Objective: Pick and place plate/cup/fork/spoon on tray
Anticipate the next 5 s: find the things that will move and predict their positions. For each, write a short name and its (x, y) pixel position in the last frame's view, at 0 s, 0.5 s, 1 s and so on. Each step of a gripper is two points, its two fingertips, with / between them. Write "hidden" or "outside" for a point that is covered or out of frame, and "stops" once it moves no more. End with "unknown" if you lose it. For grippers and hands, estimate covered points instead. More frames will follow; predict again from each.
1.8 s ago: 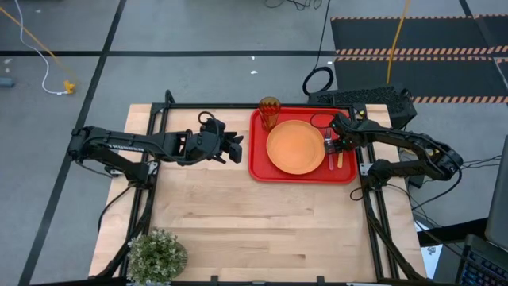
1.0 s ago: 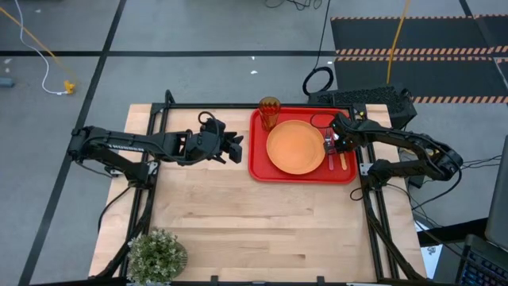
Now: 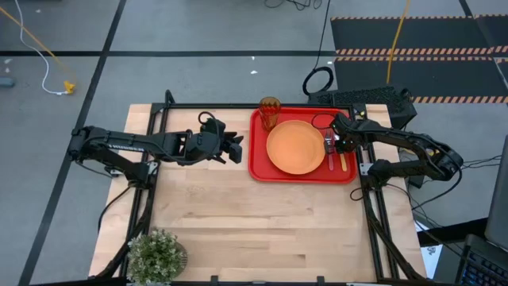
robot's left gripper: (238, 133)/(244, 137) (238, 133)/(244, 137) (238, 133)/(244, 137) (238, 133)/(244, 137) (238, 133)/(244, 137) (238, 132)/(243, 138) (238, 132)/(243, 138) (237, 129)/(243, 135) (218, 126)/(223, 132) (211, 134)/(216, 140) (213, 135)/(217, 142)
robot's right gripper: (340, 151)/(342, 151) (340, 151)/(342, 151) (340, 151)/(342, 151) (340, 150)/(344, 151) (336, 146)/(344, 147) (320, 136)/(325, 135) (320, 123)/(320, 121) (321, 120)/(321, 120) (306, 144)/(306, 144) (306, 168)/(306, 168) (311, 181)/(311, 181)

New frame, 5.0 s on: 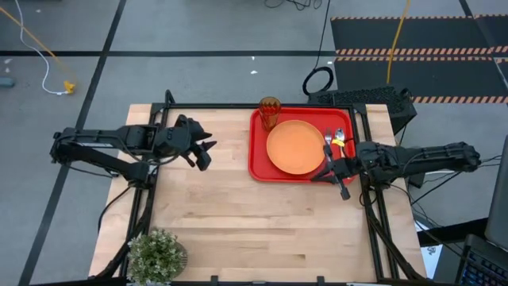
robot's left gripper: (213, 135)/(217, 142) (211, 133)/(216, 138) (211, 133)/(216, 138) (212, 132)/(217, 137) (213, 131)/(218, 136) (213, 131)/(218, 136) (214, 137)/(218, 144) (219, 159)/(219, 159) (210, 171)/(210, 171) (205, 174)/(205, 174) (205, 179)/(205, 179)
robot's right gripper: (311, 181)/(311, 181) (310, 183)/(310, 183) (315, 182)/(315, 182) (316, 172)/(316, 172) (320, 169)/(320, 169) stops

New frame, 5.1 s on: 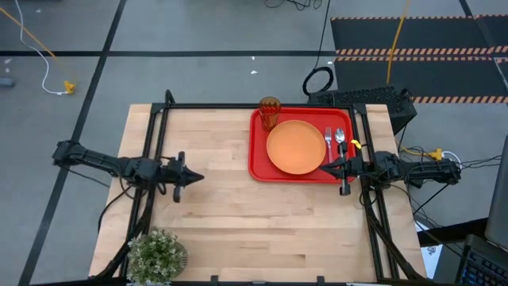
robot's left gripper: (204, 179)/(204, 179) (201, 174)/(201, 174) (202, 168)/(202, 169) (202, 169)/(202, 169) (199, 167)/(199, 167) stops

